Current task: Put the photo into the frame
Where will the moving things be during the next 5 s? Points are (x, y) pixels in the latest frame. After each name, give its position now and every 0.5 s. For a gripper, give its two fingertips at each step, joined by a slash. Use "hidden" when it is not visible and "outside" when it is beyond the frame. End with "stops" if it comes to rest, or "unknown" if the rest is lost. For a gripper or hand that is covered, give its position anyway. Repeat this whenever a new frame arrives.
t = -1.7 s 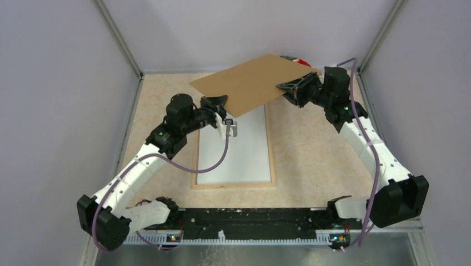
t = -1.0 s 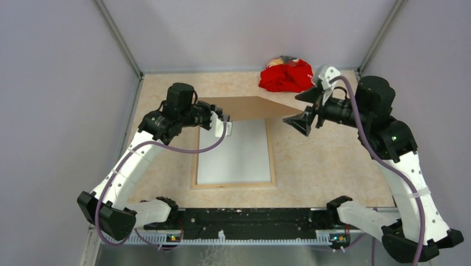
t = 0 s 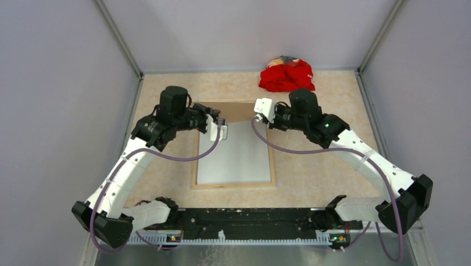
brown backing board: (233, 112) (264, 90) (295, 69) (271, 94) (248, 130) (242, 132) (238, 134) (234, 138) (230, 143) stops
robot's left gripper: (220, 112)/(220, 112) (217, 77)/(224, 101) (170, 38)/(191, 58) (166, 92)/(182, 101) (158, 113)/(174, 121) (169, 132)/(177, 138) (175, 137)/(182, 145) (170, 113)/(180, 119) (174, 110)/(183, 116) (173, 120)/(183, 126) (177, 119)/(186, 126)
robot's right gripper: (266, 118)/(266, 115) (270, 100)/(271, 99) (295, 56)/(295, 56) (281, 74)/(281, 74) (268, 107)/(269, 107) (268, 110)/(268, 110) (262, 117)/(262, 117) (261, 119)/(261, 119) (253, 126)/(253, 126) stops

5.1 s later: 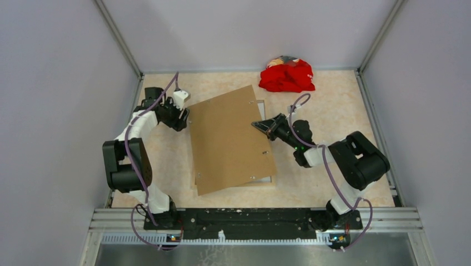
robot's left gripper: (177, 119)/(186, 126) (176, 117)/(186, 124) (174, 116)/(185, 123) (172, 114)/(183, 121) (174, 115)/(185, 122) (176, 117)/(188, 125) (174, 115)/(185, 123) (173, 114)/(184, 122) (171, 115)/(185, 124) (180, 130)/(189, 139) (185, 136)/(191, 143)
robot's right gripper: (252, 122)/(253, 123) (251, 121)/(251, 121) (249, 121)/(249, 121) (248, 124)/(248, 124) (255, 118)/(255, 118) (253, 119)/(253, 119) (251, 121)/(251, 121) (250, 123)/(250, 123) (259, 121)/(259, 121) (262, 125)/(262, 125) (262, 124)/(262, 125)

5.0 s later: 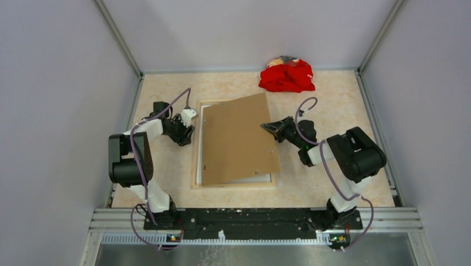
robot's left gripper: (185, 136)/(191, 143) (185, 137)/(191, 142) (187, 137)/(192, 142) (190, 139)/(193, 142) (191, 140)/(193, 142) stops
robot's right gripper: (262, 124)/(262, 124) (259, 122)/(260, 122) (257, 123)/(257, 123) (256, 125)/(256, 125) (255, 125)/(256, 125) (255, 125)/(255, 125) (256, 124)/(256, 125) (255, 122)/(256, 123) (254, 126)/(256, 128) (243, 125)/(258, 127) (246, 132)/(266, 130)

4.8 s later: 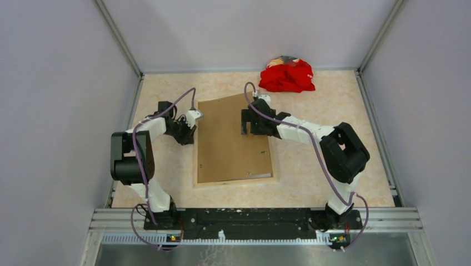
robot's right gripper: (243, 130)/(263, 130) (250, 134)/(270, 130) (235, 127)/(244, 126) (210, 149)/(217, 147) (204, 165)/(210, 163) (199, 168)/(205, 167) (199, 168)/(204, 167) (196, 168)/(200, 167) (195, 169)/(199, 168) (201, 169)/(205, 168) (200, 167)/(204, 166)

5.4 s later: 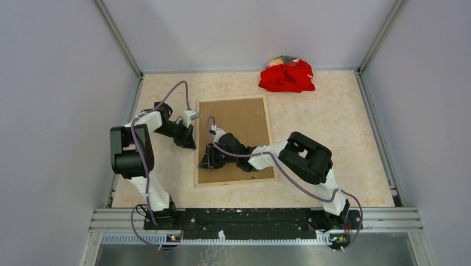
robot's left gripper: (196, 147)/(196, 148) (196, 147)/(196, 148) (196, 147)/(196, 148) (196, 147)/(196, 148) (196, 147)/(196, 148) (196, 147)/(196, 148) (195, 147)/(196, 148) (195, 138)/(196, 139) (197, 128)/(198, 129) (200, 128)/(200, 128) (204, 128)/(205, 128)
robot's right gripper: (199, 165)/(203, 164) (198, 165)/(202, 164) (199, 163)/(202, 163) (202, 166)/(206, 166) (198, 166)/(202, 166) (197, 165)/(201, 165) (196, 165)/(200, 165) (202, 155)/(208, 155) (208, 118)/(215, 119) (203, 119)/(210, 119) (206, 116)/(212, 116)

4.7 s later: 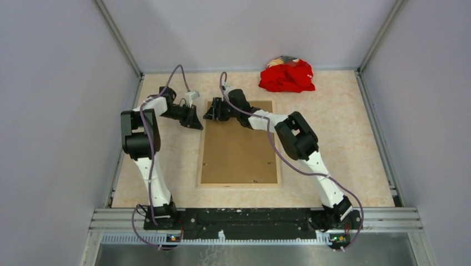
robot's left gripper: (203, 128)/(203, 128) (204, 128)/(205, 128) (204, 128)/(205, 129) (204, 128)/(205, 129) (204, 128)/(205, 129) (204, 128)/(205, 129) (204, 129)/(205, 129) (194, 140)/(196, 142) (198, 153)/(200, 156) (212, 164)/(212, 167) (222, 173)/(223, 183)
robot's right gripper: (204, 117)/(210, 117) (206, 116)/(212, 116) (205, 116)/(210, 115) (205, 117)/(210, 116) (204, 117)/(209, 116) (205, 117)/(209, 116) (203, 117)/(208, 116) (245, 94)/(260, 98) (267, 114)/(282, 121) (239, 95)/(254, 101) (235, 101)/(251, 104)

